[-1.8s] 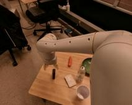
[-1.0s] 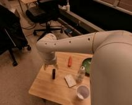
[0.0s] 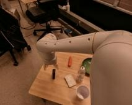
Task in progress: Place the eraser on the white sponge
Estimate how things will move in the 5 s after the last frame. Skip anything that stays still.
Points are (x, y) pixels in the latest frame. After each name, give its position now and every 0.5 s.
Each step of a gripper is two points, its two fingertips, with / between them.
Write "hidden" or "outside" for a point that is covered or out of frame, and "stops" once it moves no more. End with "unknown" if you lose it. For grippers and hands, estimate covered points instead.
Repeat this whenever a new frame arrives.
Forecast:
robot's right gripper: (47, 70)/(60, 68) (47, 70)/(60, 68) (47, 70)/(60, 68) (47, 70)/(60, 68) (47, 70)/(60, 68) (47, 70)/(60, 68) (47, 70)/(60, 68) (47, 70)/(60, 68) (47, 70)/(60, 68) (47, 69)/(60, 68) (52, 67)/(63, 66)

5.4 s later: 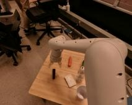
black eraser: (54, 74) (54, 74) (54, 74) (54, 72) (55, 70) (56, 68) (59, 66) (64, 67) (69, 70) (69, 75) (70, 79)
robot's right gripper: (51, 68)/(62, 67) (46, 69)/(58, 69) (50, 70)/(62, 70) (51, 73)/(60, 73) (53, 73)/(55, 73) (57, 68)/(58, 68) (58, 65)/(58, 64) (64, 66)/(65, 66) (67, 69)/(68, 69) (68, 74)/(69, 73) (68, 81)/(68, 81)

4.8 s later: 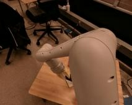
black eraser: (70, 78) (70, 80) (71, 82) (71, 82) hidden hidden hidden hidden hidden hidden (67, 80)
robot's right gripper: (68, 78)/(69, 77) (67, 85)/(68, 85) (69, 82)/(70, 82) (69, 80)/(70, 80) (69, 81)/(70, 80) (69, 80)/(70, 80) (70, 78)/(70, 78) (67, 79)/(73, 77) (62, 80)/(74, 74) (61, 79)/(73, 74) (60, 79)/(73, 74)

